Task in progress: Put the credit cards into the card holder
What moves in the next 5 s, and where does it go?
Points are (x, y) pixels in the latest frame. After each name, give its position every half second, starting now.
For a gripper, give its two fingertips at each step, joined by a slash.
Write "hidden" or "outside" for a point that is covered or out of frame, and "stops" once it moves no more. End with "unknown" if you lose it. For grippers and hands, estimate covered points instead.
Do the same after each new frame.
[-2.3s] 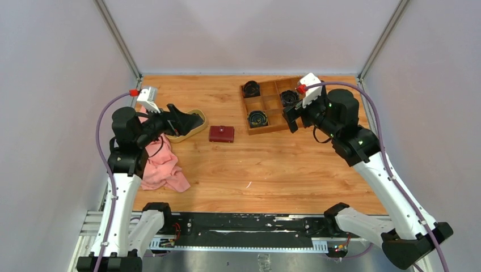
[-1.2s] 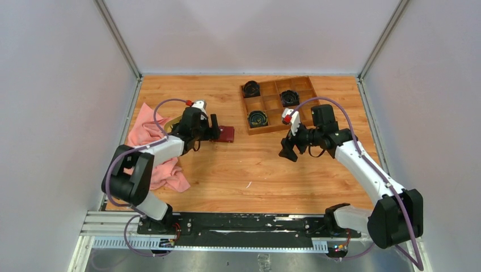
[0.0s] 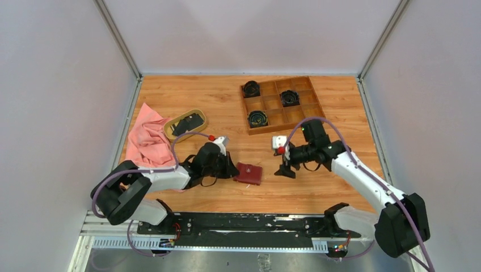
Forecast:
red card holder: (249, 174) (256, 182) (256, 182) (255, 180) (257, 180) (259, 181) (260, 181) (262, 181) (265, 181) stops
robot's left gripper: (238, 171)/(238, 171) (246, 180)/(247, 180) (246, 180)/(246, 180) (247, 182)/(248, 182) (250, 183)/(250, 183) (251, 184)/(251, 184) (251, 184)/(252, 184) (252, 183)/(252, 183) (255, 187)/(256, 187) (254, 177)/(260, 179) (227, 154)/(242, 167)
robot's right gripper: (274, 174)/(274, 156) (258, 185)/(255, 174) (255, 181)/(254, 175) (255, 177)/(254, 172) (256, 179)/(255, 172) (257, 182)/(255, 176) (256, 176)/(255, 175) (258, 170)/(258, 170) (265, 160)/(266, 157) (269, 161)/(272, 148) (271, 171)/(273, 159)

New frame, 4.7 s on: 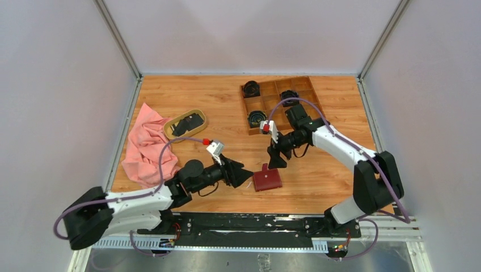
red card holder: (267, 180) (267, 180) (267, 180) (267, 180) (267, 180) (261, 178) (254, 175) (255, 176) (257, 178) (254, 179) (250, 177)
robot's left gripper: (244, 165)/(253, 172) (238, 157)/(251, 173) (267, 154)/(273, 167) (266, 159)/(271, 169) (266, 160)/(269, 164) (252, 160)/(252, 160) (245, 165)/(245, 165) (250, 163)/(251, 163) (254, 163)/(254, 163) (236, 170)/(236, 170) (223, 165)/(224, 165)
robot's right gripper: (269, 167)/(270, 154) (274, 168)/(276, 157) (276, 166)/(278, 157) (277, 166)/(278, 157) (277, 167)/(278, 159) (277, 167)/(278, 158) (274, 166)/(275, 156) (271, 163)/(273, 155) (270, 162)/(271, 158) (268, 168)/(268, 166) (265, 171)/(265, 166)

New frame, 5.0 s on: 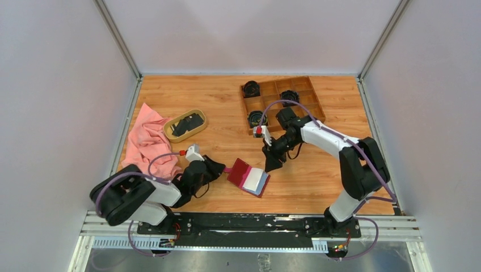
robot's left gripper: (222, 164)/(224, 164) (211, 161)/(221, 159) (216, 156)/(228, 164) (232, 171)/(247, 185) (240, 166)/(255, 178) (242, 171)/(245, 173) (236, 177)/(237, 178) (241, 182)/(242, 183) (242, 182)/(243, 183) (243, 183)/(244, 183) (245, 183)/(247, 184)
robot's right gripper: (265, 171)/(265, 166) (266, 177)/(266, 177) (263, 178)/(263, 178) (254, 178)/(254, 178) (256, 176)/(256, 176) (258, 174)/(258, 174) (265, 173)/(264, 166) (266, 188)/(261, 181) stops

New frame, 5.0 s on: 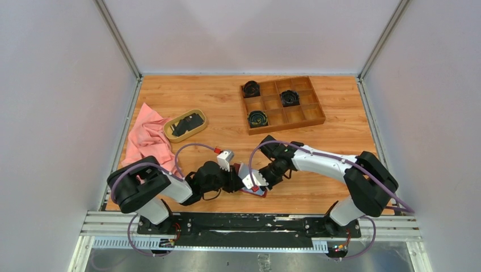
robot's left gripper: (245, 183)/(247, 184) (246, 183)/(247, 183) (247, 183)/(249, 183) (245, 183)/(250, 184) (240, 180)/(249, 184) (224, 169)/(235, 173) (224, 179)/(235, 186) (225, 169)/(235, 179) (235, 171)/(251, 183) (238, 166)/(257, 176) (238, 169)/(256, 179)
robot's right gripper: (264, 187)/(262, 185) (264, 187)/(263, 186) (262, 185)/(262, 184) (258, 183)/(258, 182) (255, 182)/(254, 181) (252, 181)/(252, 181) (252, 181)/(252, 180) (255, 182)/(254, 179) (263, 166)/(263, 162) stops

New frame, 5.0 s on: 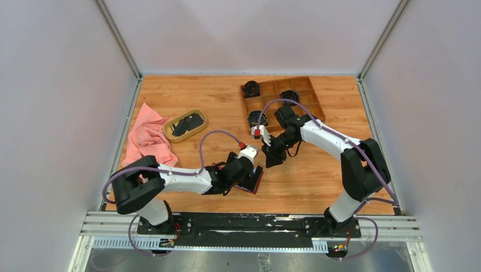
red card holder: (245, 178) (245, 178) (245, 178) (244, 177) (244, 176) (245, 181) (252, 185) (252, 186) (251, 182) (252, 174) (259, 170)
robot's left gripper: (238, 169)/(256, 179) (238, 171)/(256, 180) (238, 171)/(255, 179) (242, 172)/(253, 177) (239, 171)/(245, 173) (240, 175)/(244, 176) (250, 181)/(253, 181) (249, 179)/(258, 180) (244, 177)/(245, 177) (251, 165)/(251, 165) (233, 153)/(247, 154)
robot's right gripper: (266, 167)/(266, 163) (266, 167)/(266, 163) (266, 167)/(266, 163) (266, 167)/(266, 164) (263, 168)/(263, 165) (257, 171)/(257, 171) (255, 172)/(255, 172) (249, 178)/(249, 178) (251, 173)/(251, 173) (271, 148)/(271, 143) (270, 163)/(273, 145)

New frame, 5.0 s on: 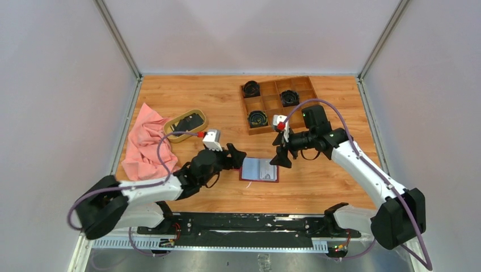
robot's left gripper: (229, 151)/(245, 152) (190, 114)/(213, 118) (174, 118)/(193, 121) (174, 120)/(191, 123) (173, 126)/(189, 128) (176, 128)/(188, 129) (180, 127)/(187, 128) (169, 133)/(183, 133) (172, 133)/(187, 131) (175, 133)/(187, 132) (176, 132)/(186, 131)
robot's right gripper: (270, 163)/(272, 145) (275, 155)/(278, 139) (277, 158)/(280, 145) (278, 159)/(282, 148) stops

